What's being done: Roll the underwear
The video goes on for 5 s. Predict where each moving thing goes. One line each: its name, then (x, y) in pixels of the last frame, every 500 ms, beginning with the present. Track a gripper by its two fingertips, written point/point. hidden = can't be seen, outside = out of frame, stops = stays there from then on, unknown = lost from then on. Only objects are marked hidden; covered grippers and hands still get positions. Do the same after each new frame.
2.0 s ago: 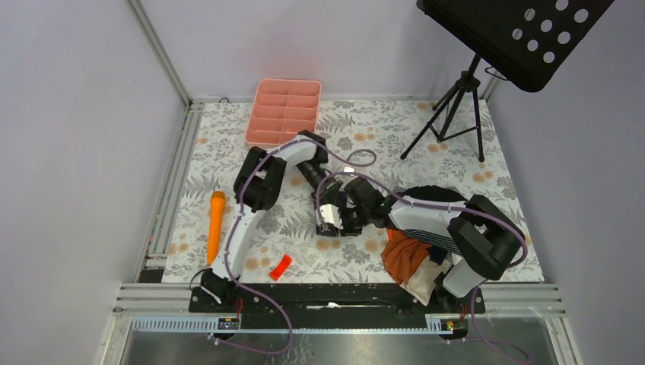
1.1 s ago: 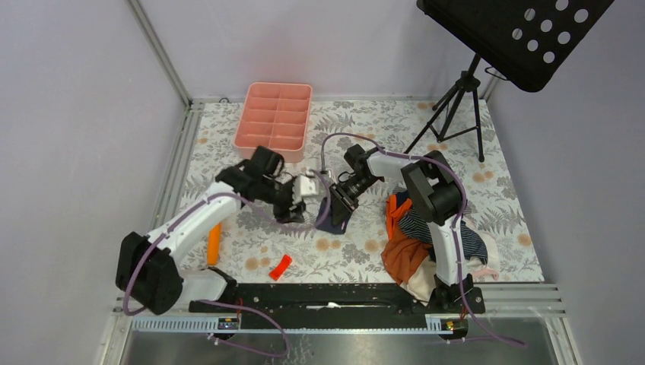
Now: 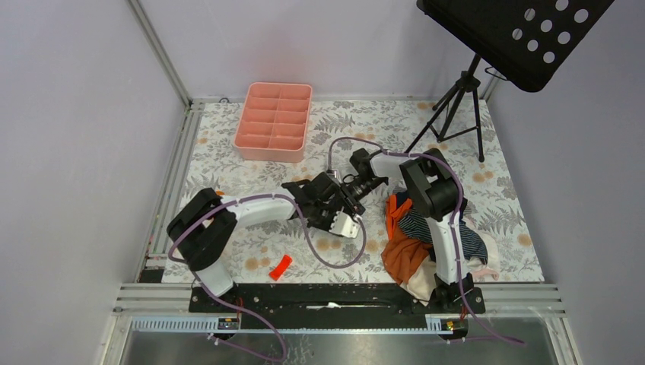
navy underwear: (329, 217) (323, 224) (322, 229) (321, 231) (320, 231) (320, 233) stops
robot's left gripper: (330, 223)/(328, 227) (325, 230)/(324, 235) (320, 236)/(320, 241) stops
robot's right gripper: (334, 225)/(336, 225) (367, 186)/(372, 183) (344, 218)/(345, 217) (330, 215)/(330, 215) (351, 162)/(355, 160) (356, 168)/(361, 156) (346, 245)/(342, 227) (338, 247)/(333, 232) (335, 249)/(328, 231) (333, 246)/(326, 228) (329, 248)/(324, 233)

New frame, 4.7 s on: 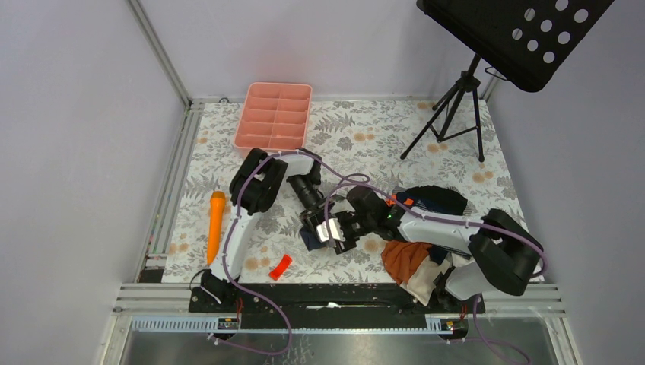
navy underwear: (316, 234) (315, 232) (313, 229) (313, 224) (317, 224) (319, 227) (323, 227) (330, 229) stops
robot's left gripper: (320, 241)/(321, 240) (318, 239)/(320, 239) (308, 197)/(312, 201) (258, 139)/(272, 157) (307, 202)/(306, 221) (317, 218)/(317, 234) (321, 230)/(321, 232) (329, 228)/(330, 230) stops
robot's right gripper: (330, 246)/(324, 229) (328, 246)/(323, 233) (319, 236)/(318, 235) (318, 229)/(318, 227) (320, 227)/(320, 227) (322, 229)/(322, 229) (325, 228)/(326, 227) (385, 149)/(394, 142) (361, 216)/(361, 203) (350, 247)/(346, 228) (345, 235)/(343, 228)

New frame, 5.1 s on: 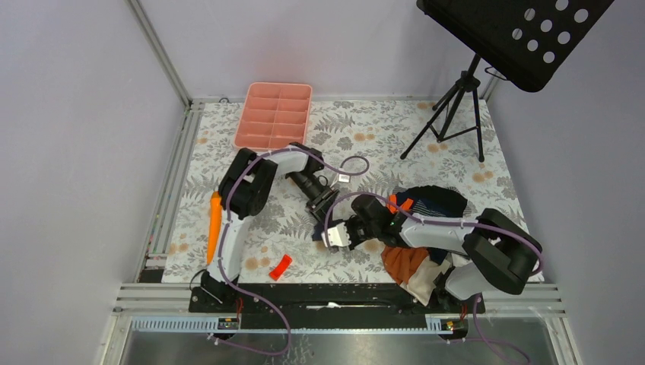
navy underwear: (329, 231) (314, 225) (313, 219) hidden hidden hidden hidden hidden (316, 153) (292, 137) (290, 140)
robot's left gripper: (328, 227)/(331, 228) (272, 141)/(287, 159) (286, 158)/(290, 185) (323, 226)/(311, 245) (315, 223)/(304, 241) (318, 213)/(309, 232) (317, 215)/(313, 224) (314, 207)/(313, 213) (310, 150)/(310, 157) (282, 129)/(284, 134) (282, 139)/(283, 144)
robot's right gripper: (342, 232)/(341, 229) (329, 227)/(328, 225) (328, 226)/(328, 225) (329, 227)/(328, 225) (329, 227)/(328, 226) (329, 227)/(329, 226) (329, 228)/(328, 226) (341, 209)/(344, 194) (369, 178)/(378, 165) (378, 189)/(389, 175) (378, 194)/(389, 181)

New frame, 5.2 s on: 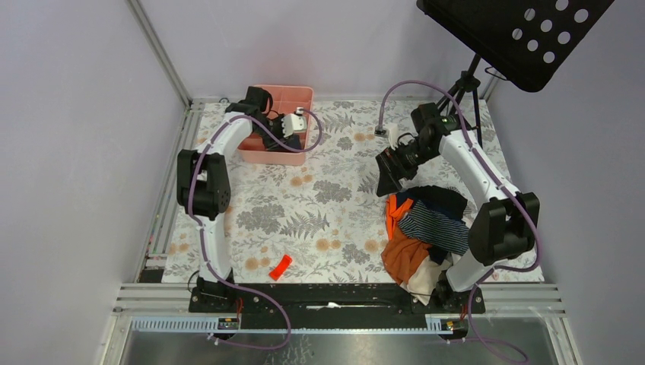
navy underwear: (289, 142) (296, 143) (301, 147) (305, 158) (305, 157) (304, 161) (303, 162) hidden hidden hidden hidden
pink compartment tray: (276, 124) (282, 122) (286, 125) (288, 134) stops
robot's left gripper: (285, 143)/(285, 148) (287, 144)/(288, 149) (297, 148)/(298, 154) (298, 155)/(299, 161) (301, 158)/(302, 163) (302, 164)/(303, 169) (300, 160)/(301, 170) (300, 145)/(304, 159) (303, 167)/(314, 181) (298, 194)/(311, 206) (297, 183)/(311, 195)
robot's right gripper: (377, 194)/(389, 182) (377, 195)/(388, 183) (377, 195)/(388, 183) (375, 196)/(386, 185) (375, 195)/(385, 185) (375, 197)/(385, 186) (375, 197)/(385, 187) (384, 192)/(397, 177) (414, 224)/(431, 208) (414, 209)/(425, 201) (419, 203)/(419, 203)

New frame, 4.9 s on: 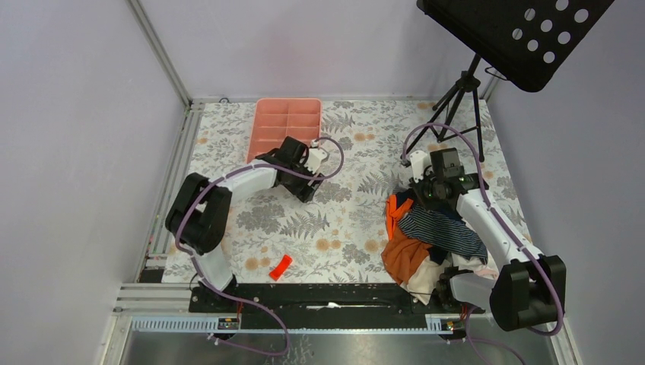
striped boxer shorts: (439, 228) (409, 212) (351, 200) (351, 203) (374, 215) (380, 214) (379, 211) (378, 210) (377, 208) (376, 207) (354, 188)
robot's left gripper: (297, 185)/(311, 197) (301, 167)/(315, 179) (285, 139)/(310, 155) (283, 152)/(307, 167) (289, 168)/(312, 180) (280, 186)/(303, 190) (299, 200)/(313, 206) (336, 213)/(345, 218) (339, 213)/(346, 217) (344, 214)/(346, 215) (327, 198)/(327, 198)
robot's right gripper: (420, 203)/(420, 203) (392, 184)/(392, 184) (350, 179)/(350, 179) (398, 190)/(404, 186) (383, 198)/(389, 189) (367, 217)/(371, 209) (361, 200)/(361, 200) (359, 194)/(359, 194) (361, 192)/(361, 192) (362, 191)/(362, 191) (367, 177)/(367, 177)

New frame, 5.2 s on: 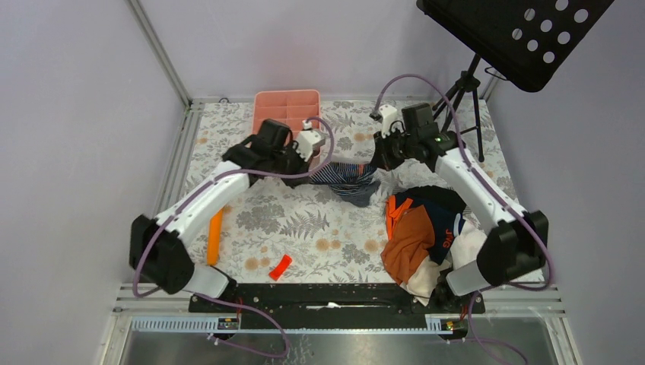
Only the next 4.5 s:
striped boxer shorts: (347, 181) (341, 194) (339, 206) (332, 227) (329, 218) (327, 218) (322, 218) (318, 218) (316, 214) (314, 211)
robot's left gripper: (309, 181)/(309, 181) (281, 176)/(281, 177) (269, 193)/(269, 194) (274, 196)/(274, 196) (263, 166)/(286, 176) (288, 189)/(296, 194) (274, 204)/(279, 208) (259, 194)/(268, 201) (269, 192)/(276, 198) (269, 176)/(277, 184)
robot's right gripper: (372, 164)/(372, 164) (378, 158)/(378, 158) (379, 184)/(379, 184) (374, 181)/(374, 181) (379, 154)/(388, 155) (376, 182)/(376, 182) (371, 193)/(371, 193) (369, 190)/(369, 190) (362, 199)/(362, 199) (368, 200)/(368, 200)

